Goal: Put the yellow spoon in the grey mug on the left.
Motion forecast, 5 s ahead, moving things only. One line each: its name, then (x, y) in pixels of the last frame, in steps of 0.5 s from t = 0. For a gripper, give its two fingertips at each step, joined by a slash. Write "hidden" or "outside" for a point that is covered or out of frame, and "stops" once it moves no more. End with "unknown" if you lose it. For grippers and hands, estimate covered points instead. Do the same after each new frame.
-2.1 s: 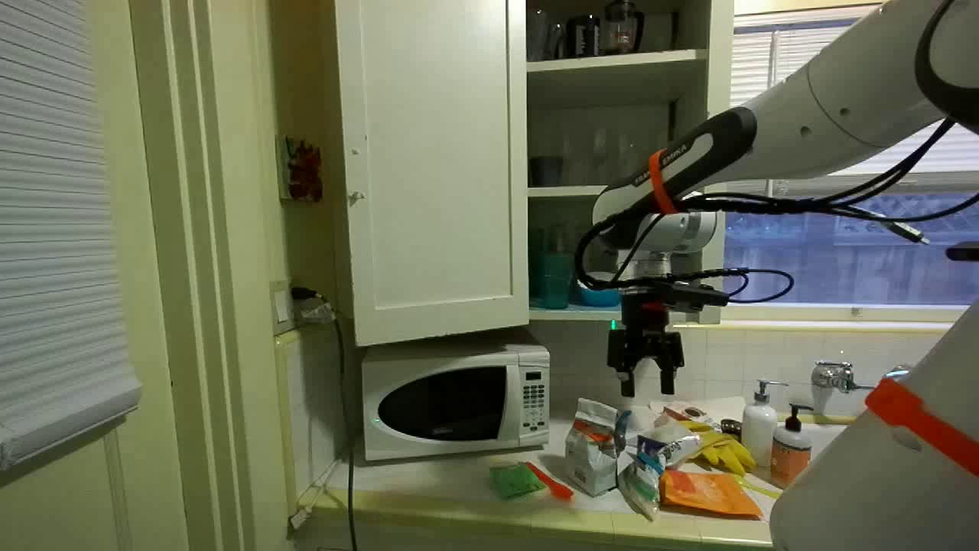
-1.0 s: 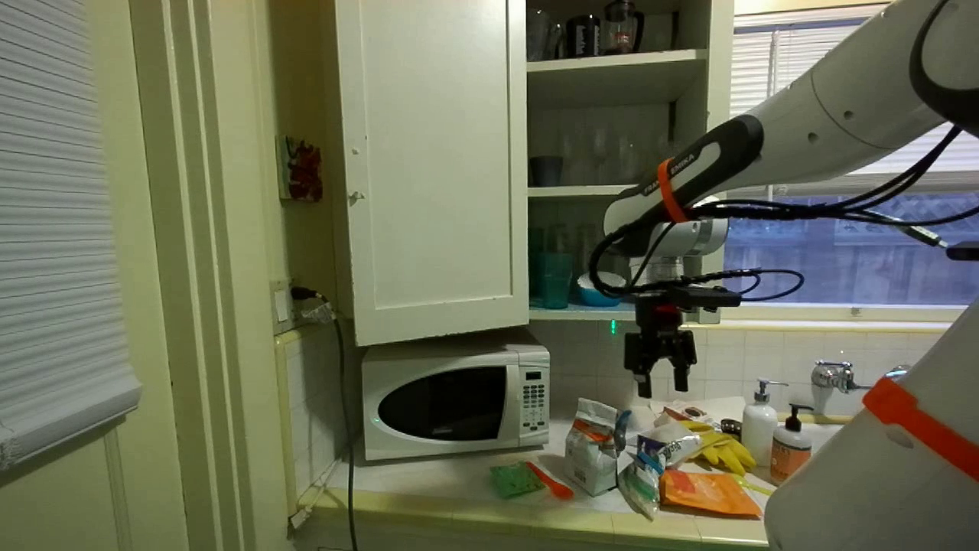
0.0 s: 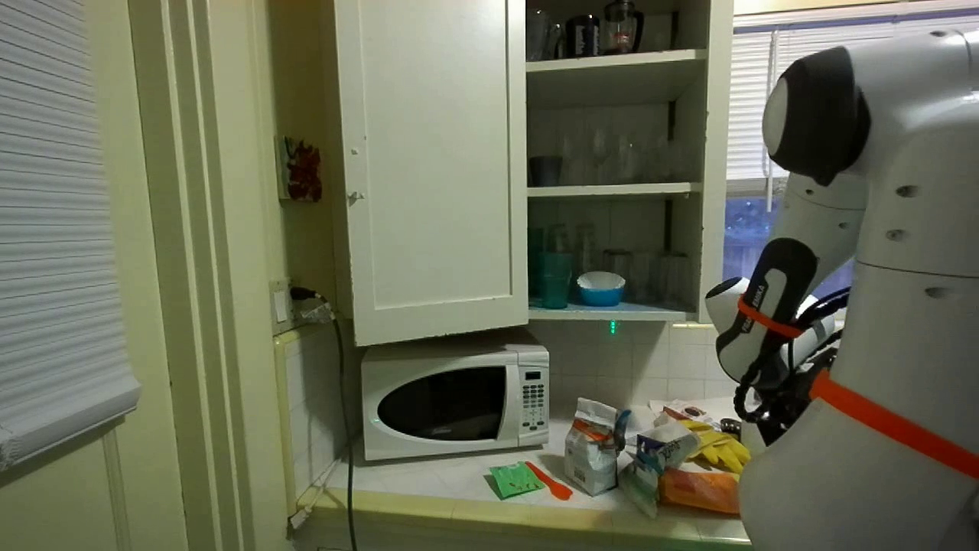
gripper: (825, 432)/(799, 461) (821, 431)/(795, 461) (818, 473)/(794, 501) (813, 470)/(798, 500) (785, 461)/(778, 493) (776, 476)/(778, 509) (779, 484)/(789, 515) (768, 484)/(775, 514) (773, 490)/(777, 515) (774, 498)/(774, 517) (801, 506)/(793, 524)

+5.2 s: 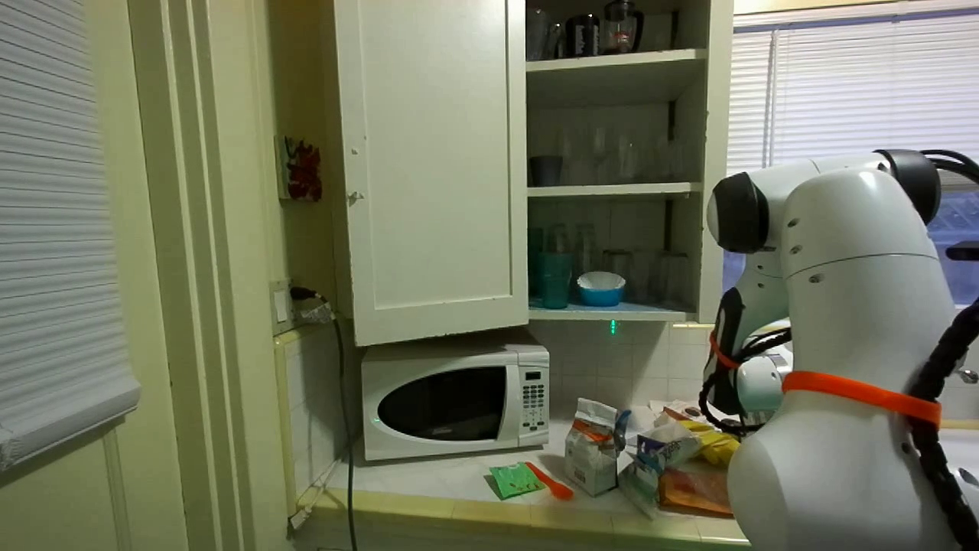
yellow spoon: hidden hidden hidden hidden hidden hidden (753, 412) (743, 398) (732, 383) (712, 375) (682, 382)
gripper: (807, 508)/(794, 525) (805, 507)/(788, 522) (802, 507)/(795, 513) (800, 497)/(797, 501) (816, 464)/(817, 469) (826, 428)/(830, 433) (798, 422)/(801, 428) (791, 378)/(794, 384) (777, 378)/(780, 385) (750, 367)/(753, 374) (703, 364)/(706, 370)

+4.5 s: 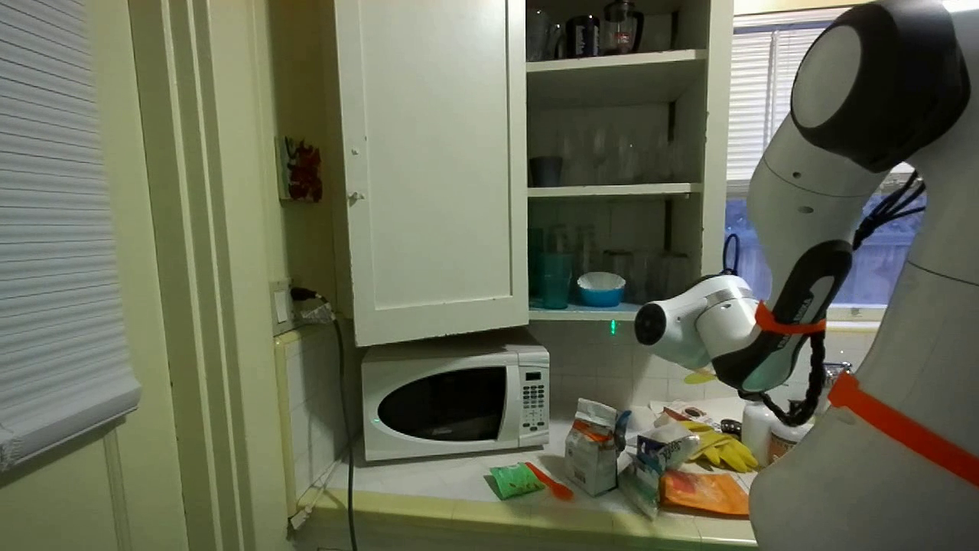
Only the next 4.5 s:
yellow spoon: (714, 375) (685, 382) (655, 389) hidden hidden hidden hidden hidden hidden (618, 415)
gripper: (755, 369)/(758, 376) (703, 363)/(707, 369) (691, 371)/(695, 376) (665, 363)/(669, 368) (650, 372)/(654, 376) (643, 376)/(648, 380) (635, 371)/(649, 381) (624, 363)/(651, 385) (620, 368)/(648, 397) (625, 333)/(650, 367)

